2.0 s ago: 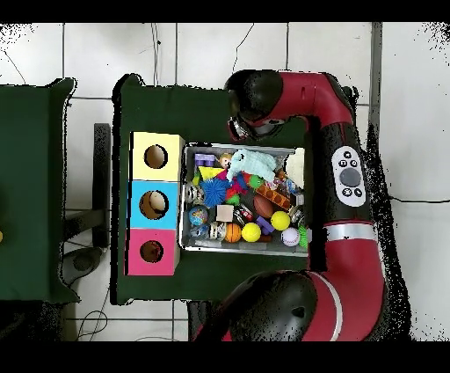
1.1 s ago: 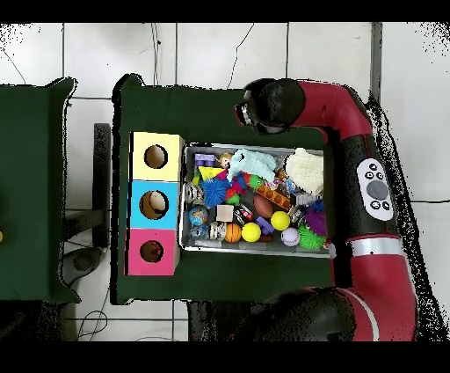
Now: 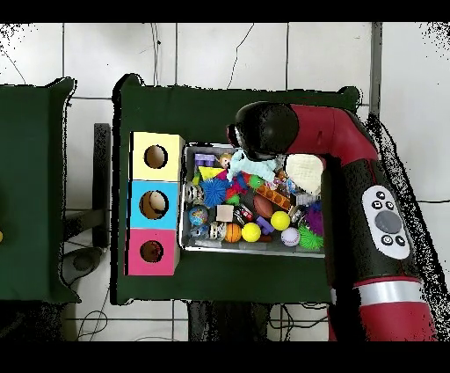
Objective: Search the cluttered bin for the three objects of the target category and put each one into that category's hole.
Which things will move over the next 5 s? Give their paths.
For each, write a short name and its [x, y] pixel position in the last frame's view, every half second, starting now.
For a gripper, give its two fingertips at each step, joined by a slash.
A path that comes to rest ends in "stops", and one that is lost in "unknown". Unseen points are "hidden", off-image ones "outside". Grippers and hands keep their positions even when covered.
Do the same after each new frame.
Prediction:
gripper: [249, 130]/[249, 130] [250, 128]/[250, 128] [242, 133]/[242, 133] [241, 134]/[241, 134] [242, 133]/[242, 133] [235, 138]/[235, 138] [223, 146]/[223, 146] [224, 145]/[224, 145] [228, 153]/[228, 153] [227, 155]/[227, 155] [224, 154]/[224, 154]

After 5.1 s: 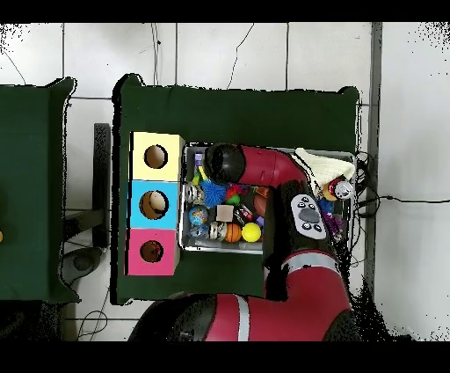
gripper: [224, 153]/[224, 153] [226, 158]/[226, 158] [238, 164]/[238, 164] [244, 165]/[244, 165] [248, 165]/[248, 165] [249, 166]/[249, 166] [266, 172]/[266, 172] [296, 169]/[296, 169] [314, 169]/[314, 169] [304, 171]/[304, 171] [276, 183]/[276, 183]

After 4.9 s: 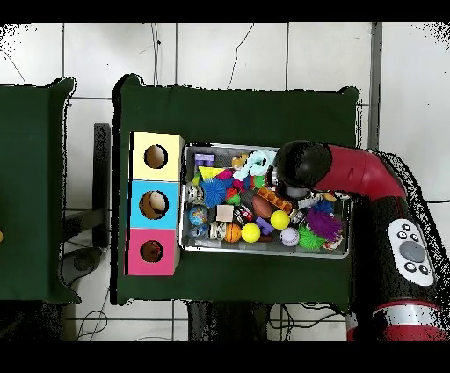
gripper: [276, 183]/[276, 183] [264, 175]/[264, 175] [254, 162]/[254, 162] [249, 158]/[261, 167] [260, 158]/[272, 167] [258, 158]/[268, 168] [241, 169]/[251, 179] [236, 173]/[245, 183] stops

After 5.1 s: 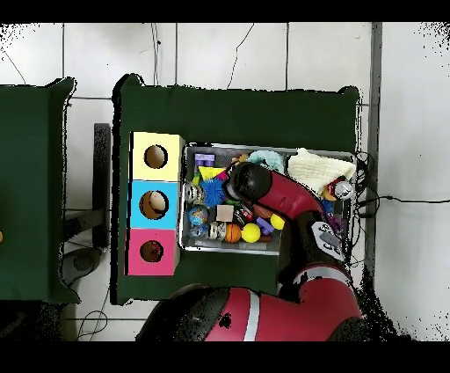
light blue cloth: [263, 165] [263, 165] [263, 165] [264, 165] [265, 164] [278, 162] [289, 158] stops
gripper: [236, 172]/[245, 181] [236, 171]/[245, 180] [239, 175]/[239, 175] [239, 174]/[239, 174] [247, 172]/[247, 172] [287, 173]/[287, 173] [309, 161]/[309, 161] [309, 150]/[309, 150] [307, 136]/[310, 139] [308, 130]/[318, 139] [309, 128]/[319, 138]

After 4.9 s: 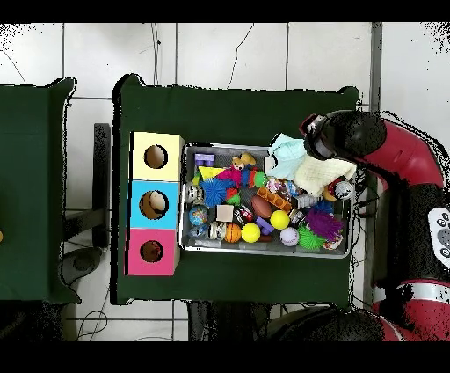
gripper: [309, 129]/[319, 138] [308, 130]/[319, 140] [291, 132]/[304, 142] [257, 141]/[272, 151] [248, 142]/[261, 152] [251, 158]/[263, 167] [251, 163]/[262, 172] [253, 155]/[263, 165] [260, 159]/[269, 170] [257, 164]/[265, 174] [250, 158]/[258, 169]

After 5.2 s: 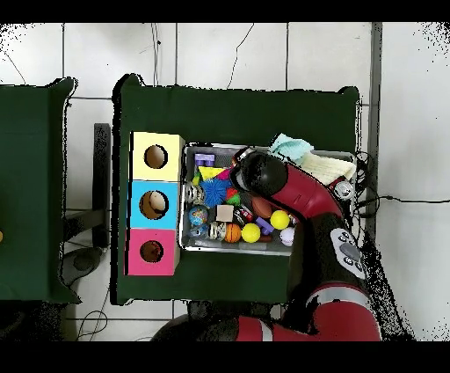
multicolored plush toy: [243, 177] [243, 177] [243, 177] [243, 177] [243, 177] [243, 177] [243, 177] hidden hidden hidden [242, 166]
gripper: [246, 157]/[255, 167] [239, 154]/[247, 164] [239, 157]/[247, 167] [242, 159]/[249, 168] [243, 160]/[245, 163] [243, 160]/[245, 161] [242, 159]/[244, 161] [240, 151]/[241, 153] [245, 142]/[246, 143] [240, 150]/[242, 151] [217, 181]/[219, 183]

